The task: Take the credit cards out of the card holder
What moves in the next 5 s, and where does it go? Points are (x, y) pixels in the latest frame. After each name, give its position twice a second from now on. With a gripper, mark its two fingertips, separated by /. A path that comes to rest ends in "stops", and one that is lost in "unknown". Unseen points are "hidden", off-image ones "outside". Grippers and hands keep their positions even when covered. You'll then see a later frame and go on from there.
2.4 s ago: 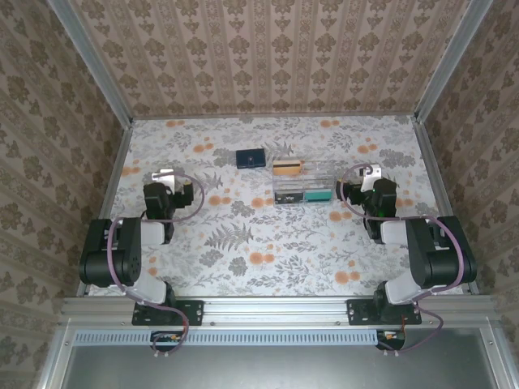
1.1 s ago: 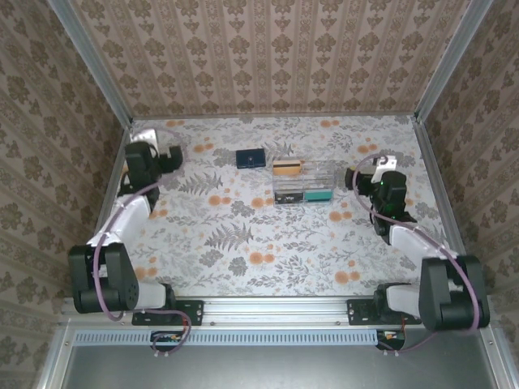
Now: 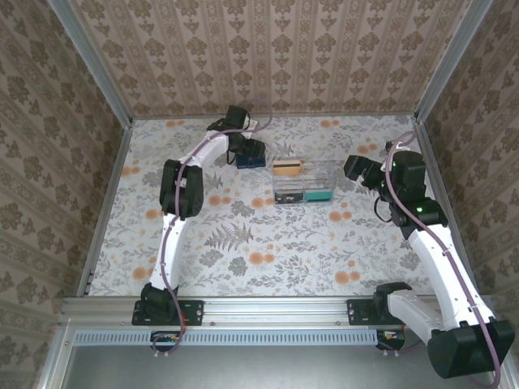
navy blue card holder: (251, 158) (240, 178) (234, 211) (241, 223) (243, 224) hidden hidden (244, 226) hidden (270, 225) (270, 225)
robot's left gripper: (243, 148)/(259, 152) (233, 167)/(249, 171) (220, 202)/(237, 202) (231, 218)/(247, 211) (199, 200)/(220, 186) (164, 197)/(186, 180) (156, 202)/(178, 185) (157, 204)/(179, 187) (159, 205)/(181, 188) (165, 205)/(187, 189) (169, 206)/(191, 190)
robot's right gripper: (351, 160)/(378, 169) (344, 164)/(371, 172) (328, 168)/(353, 174) (315, 172)/(341, 176) (302, 178)/(330, 179) (253, 210)/(282, 201) (221, 232)/(248, 219) (210, 237)/(234, 223) (227, 242)/(251, 229) (245, 230)/(266, 220) (262, 219)/(274, 212)

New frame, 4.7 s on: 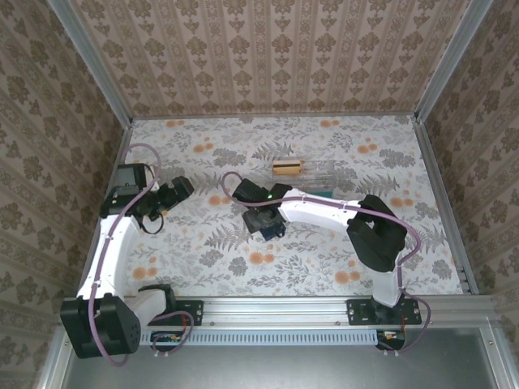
navy blue card holder: (270, 225) (270, 225) (269, 225) (263, 223) (257, 221) (256, 226) (252, 230) (251, 224) (274, 229) (294, 228) (288, 228)
robot's left gripper: (167, 205)/(189, 189) (169, 206)/(191, 191) (169, 206)/(191, 191) (173, 206)/(194, 191) (225, 209)/(226, 209) (251, 213)/(251, 213) (248, 224)/(250, 223) (209, 200)/(230, 188) (212, 210)/(233, 199) (215, 213)/(236, 204) (222, 213)/(244, 206)
robot's right gripper: (254, 222)/(271, 214) (263, 221)/(275, 214) (269, 220)/(275, 217) (269, 218)/(270, 218) (263, 216)/(264, 216) (260, 217)/(261, 217) (262, 219)/(263, 219) (254, 207)/(255, 207) (295, 220)/(296, 220) (326, 230)/(327, 230) (317, 223)/(331, 224)

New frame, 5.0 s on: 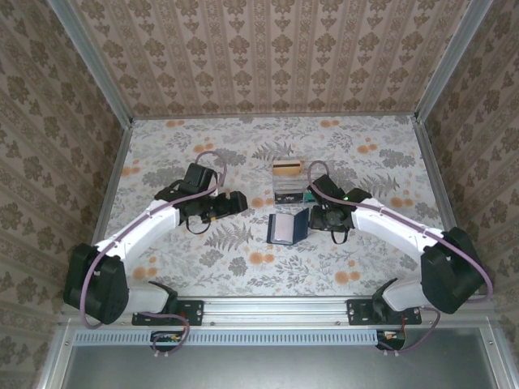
navy blue card holder: (288, 228) (283, 229) (283, 229) (265, 228) (258, 228) stops
robot's left gripper: (222, 213)/(244, 206) (224, 215)/(246, 208) (225, 215)/(245, 209) (231, 214)/(245, 210) (243, 224)/(255, 221) (254, 226)/(264, 222) (264, 220)/(273, 217) (273, 218)/(281, 214) (271, 219)/(279, 216) (246, 213)/(256, 210) (240, 227)/(250, 224)
robot's right gripper: (317, 222)/(331, 223) (293, 215)/(311, 217) (300, 225)/(302, 225) (278, 223)/(280, 223) (277, 222)/(279, 222) (277, 222)/(278, 222) (278, 219)/(285, 220) (283, 225)/(297, 228) (276, 230)/(283, 232) (281, 231)/(282, 231) (281, 232)/(282, 232)

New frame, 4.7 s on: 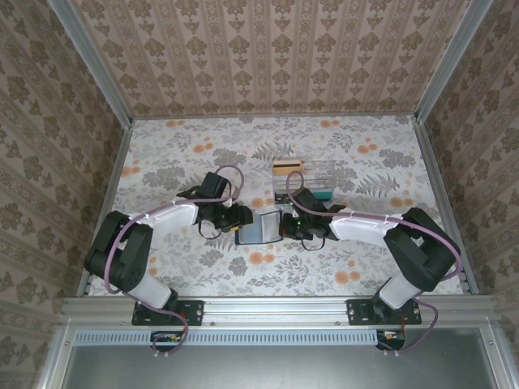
robot's left gripper: (242, 225)/(251, 222) (241, 228)/(251, 225) (246, 226)/(258, 221) (250, 225)/(262, 220) (252, 227)/(264, 222) (240, 225)/(250, 222) (242, 227)/(246, 226) stops
robot's right gripper: (281, 231)/(282, 231) (281, 232)/(282, 232) (282, 232)/(283, 232) (283, 233)/(284, 233) (281, 232)/(288, 234) (280, 214)/(288, 215) (264, 220)/(268, 222) (262, 224)/(265, 226) stops

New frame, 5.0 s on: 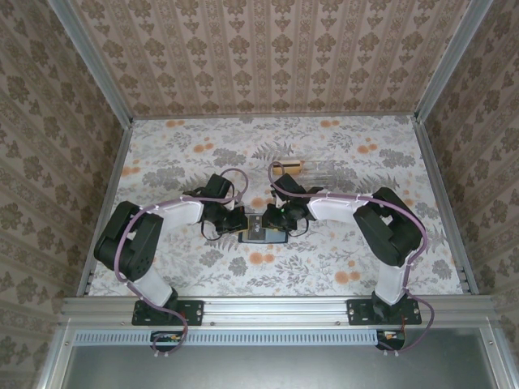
black VIP card: (257, 228) (257, 228) (261, 228) (260, 228) (260, 228) (259, 228) (259, 228) (264, 229) (269, 226) (276, 215) hidden
robot's left gripper: (246, 229)/(246, 229) (246, 229)/(246, 229) (246, 229)/(246, 229) (244, 229)/(245, 228) (247, 227)/(247, 227) (238, 227)/(245, 226) (248, 229)/(249, 229) (249, 230)/(249, 230) (248, 231)/(248, 231) (246, 227)/(246, 227) (231, 194)/(242, 190)
robot's right gripper: (264, 226)/(268, 227) (266, 228)/(268, 228) (273, 228)/(274, 228) (269, 226)/(275, 227) (265, 226)/(271, 228) (265, 227)/(271, 228) (265, 228)/(271, 230) (268, 228)/(268, 229) (279, 229)/(279, 229) (285, 219)/(285, 219) (287, 198)/(288, 197)

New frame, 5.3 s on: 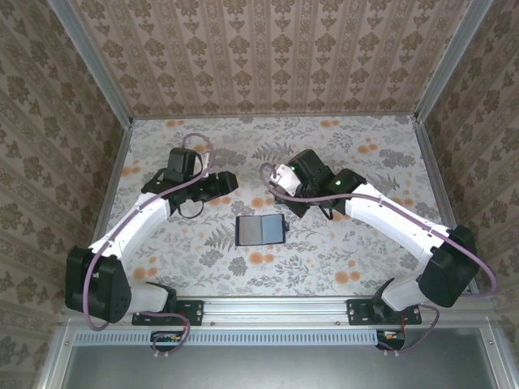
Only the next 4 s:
robot's left gripper: (223, 190)/(237, 184) (209, 187)/(230, 178) (205, 190)/(226, 180) (205, 191)/(226, 181) (204, 191)/(225, 181) (203, 191)/(224, 181) (203, 192)/(224, 182) (208, 202)/(225, 192) (229, 212)/(235, 209)
robot's right gripper: (288, 197)/(288, 197) (290, 194)/(290, 193) (288, 196)/(288, 196) (293, 198)/(293, 197) (293, 198)/(293, 197) (291, 199)/(292, 194) (290, 196)/(291, 187) (286, 186)/(292, 178) (279, 209)/(284, 208)

